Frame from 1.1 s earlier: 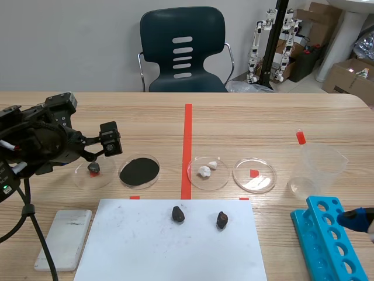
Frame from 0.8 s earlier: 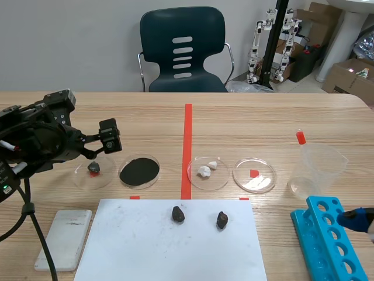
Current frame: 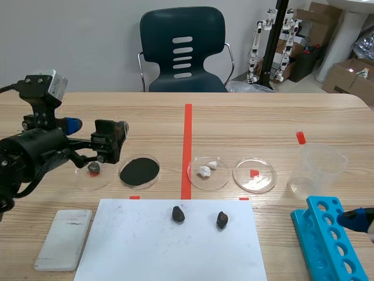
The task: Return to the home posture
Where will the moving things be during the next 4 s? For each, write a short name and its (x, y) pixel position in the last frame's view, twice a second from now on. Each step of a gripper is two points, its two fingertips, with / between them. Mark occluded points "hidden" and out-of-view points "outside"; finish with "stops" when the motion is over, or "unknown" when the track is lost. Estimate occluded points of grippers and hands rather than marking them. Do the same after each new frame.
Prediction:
robot's left gripper: (83, 125)/(122, 125) (83, 160)/(126, 185) (38, 184)/(87, 216) (5, 218)/(60, 252) stops

